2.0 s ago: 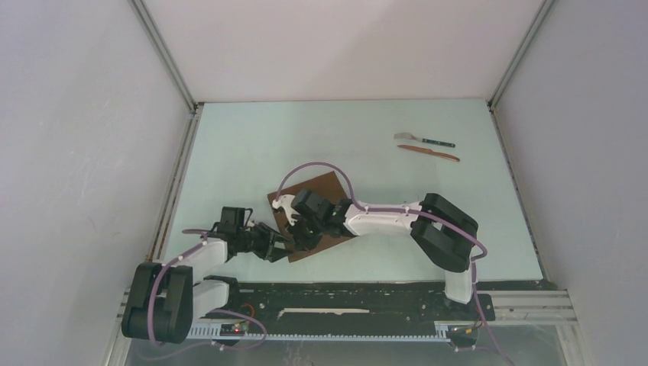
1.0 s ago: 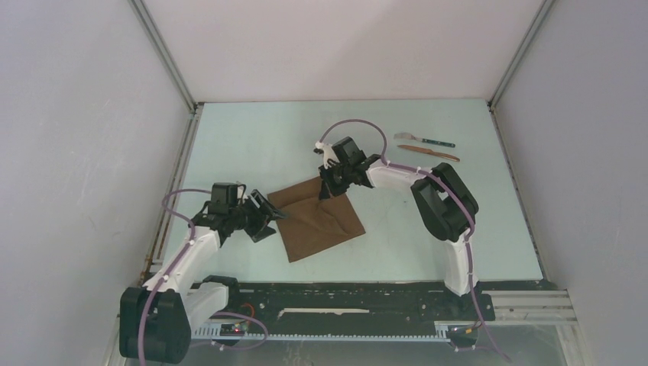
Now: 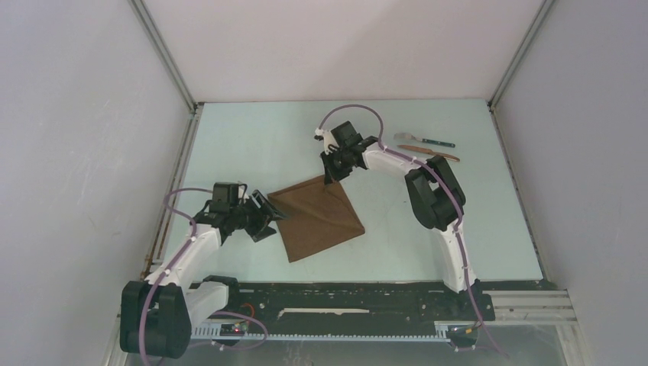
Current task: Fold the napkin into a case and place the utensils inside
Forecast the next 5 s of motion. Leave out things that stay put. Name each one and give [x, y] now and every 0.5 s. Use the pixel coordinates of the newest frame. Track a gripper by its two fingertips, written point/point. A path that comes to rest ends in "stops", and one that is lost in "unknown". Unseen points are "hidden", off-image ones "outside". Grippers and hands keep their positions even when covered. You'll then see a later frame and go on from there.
robot's left gripper: [276, 230]/[287, 217] [278, 229]/[288, 217] [286, 211]/[291, 204] [293, 195]/[295, 191] [294, 193]/[296, 190] [294, 189]/[296, 185] [294, 185]/[295, 183] [293, 187]/[295, 185] [292, 190]/[293, 189] [281, 191]/[282, 190] [275, 191]/[280, 186]
robot's right gripper: [328, 182]/[328, 182] [328, 179]/[328, 179] [329, 174]/[336, 170] [329, 172]/[337, 171] [329, 178]/[334, 178] [329, 180]/[330, 180] [331, 178]/[331, 178] [332, 176]/[332, 176] stops

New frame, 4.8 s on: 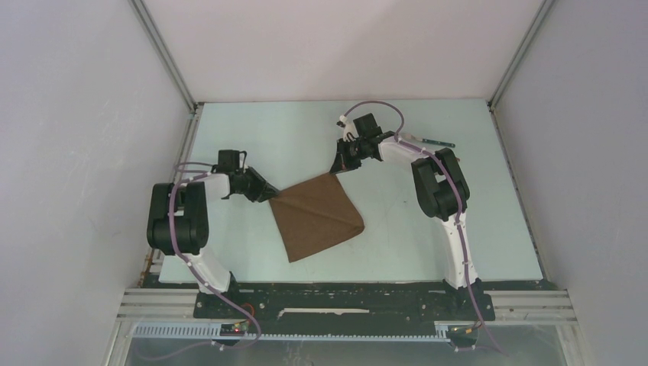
robot's left gripper: [276, 194]/[278, 191] [281, 194]/[283, 191] [278, 198]/[279, 196] [275, 197]/[280, 187] [278, 198]/[285, 187] [278, 191]/[285, 180] [280, 194]/[285, 187] stops
robot's right gripper: [332, 172]/[332, 172] [332, 172]/[332, 172] [332, 172]/[332, 172] [333, 171]/[333, 171] [333, 171]/[333, 171] [333, 171]/[333, 171] [334, 172]/[336, 172] [335, 180]/[348, 180] [357, 209]/[364, 210] [356, 211]/[362, 212] [356, 216]/[359, 216]

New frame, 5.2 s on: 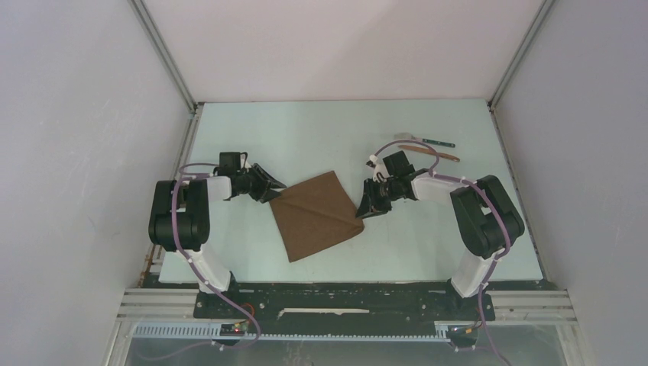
brown cloth napkin: [314, 215] [314, 215] [314, 215] [314, 215] [313, 215] [321, 212] [327, 201] [330, 199] [336, 204] [342, 208] [342, 208]
robot's left gripper: [280, 194]/[284, 187] [280, 194]/[284, 187] [277, 192]/[284, 182] [263, 169]/[276, 159] [265, 177]/[279, 168] [266, 176]/[280, 167] [279, 189]/[292, 181] [283, 209]/[291, 204] [312, 241]/[317, 236] [290, 203]/[299, 194] [299, 184]/[304, 181]
robot's right gripper: [356, 217]/[359, 217] [358, 224]/[358, 224] [356, 222]/[363, 222] [361, 231]/[375, 239] [353, 231]/[358, 236] [361, 225]/[361, 225] [374, 181]/[385, 185] [379, 198]/[390, 201] [364, 206]/[375, 207] [347, 210]/[361, 210] [326, 213]/[338, 213]

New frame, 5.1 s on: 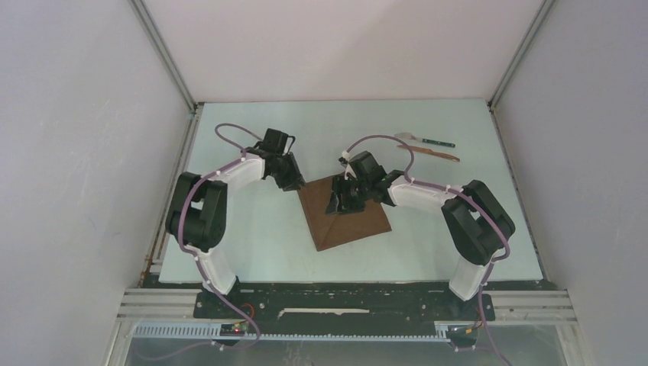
robot's right gripper: [326, 213]/[338, 213] [325, 216]/[336, 215] [324, 218]/[335, 217] [319, 220]/[330, 219] [303, 222]/[313, 223] [306, 234]/[313, 237] [304, 234]/[312, 237] [314, 236]/[323, 237] [336, 169]/[344, 175] [352, 163]/[358, 172] [330, 203]/[347, 200]

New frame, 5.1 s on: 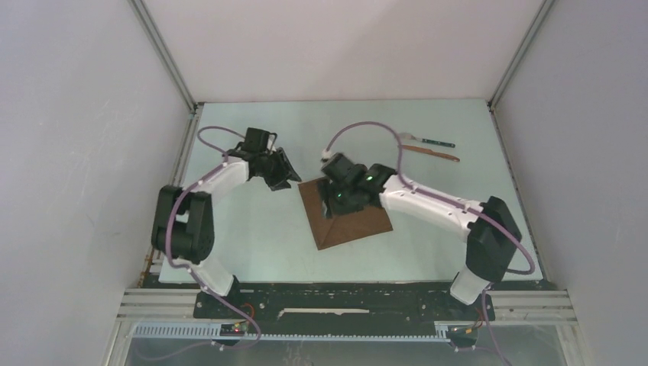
brown cloth napkin: [344, 207] [344, 207] [344, 207] [344, 207] [344, 207] [346, 205] [347, 199] [347, 199] [347, 199] [309, 206] [282, 214]
robot's left gripper: [291, 185]/[299, 180] [257, 192]/[266, 185] [254, 196]/[262, 189] [254, 196]/[262, 189] [253, 196]/[261, 188] [255, 199]/[265, 189] [290, 212]/[297, 195] [304, 196]/[308, 186] [305, 191]/[307, 185] [302, 187]/[302, 187] [210, 167]/[210, 167]
robot's right gripper: [326, 214]/[344, 210] [309, 241]/[322, 233] [313, 242]/[323, 236] [318, 244]/[325, 240] [318, 245]/[324, 241] [323, 242]/[323, 242] [328, 231]/[328, 231] [329, 230]/[329, 230] [327, 227]/[327, 227] [321, 231]/[321, 231] [228, 238]/[228, 238]

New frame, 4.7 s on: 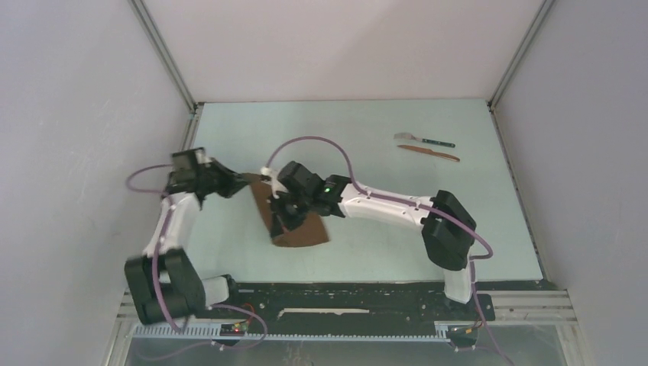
brown cloth napkin: [290, 209] [275, 219] [278, 214] [310, 187] [324, 176] [324, 176] [324, 176] [325, 176] [326, 177] stops
robot's left gripper: [251, 179]/[251, 179] [240, 167]/[240, 167] [302, 169]/[302, 169] [334, 140]/[334, 140] [312, 119]/[325, 111] [286, 199]/[301, 192] [287, 208]/[301, 201] [288, 206]/[301, 199] [288, 205]/[301, 199] [294, 201]/[306, 195] [303, 187]/[314, 180]
robot's right gripper: [272, 237]/[272, 237] [254, 236]/[254, 236] [324, 220]/[324, 220] [352, 188]/[352, 188] [369, 184]/[382, 186] [355, 194]/[362, 195] [359, 194]/[366, 195] [361, 195]/[363, 196] [368, 195]/[368, 195] [370, 191]/[370, 191] [376, 186]/[387, 187]

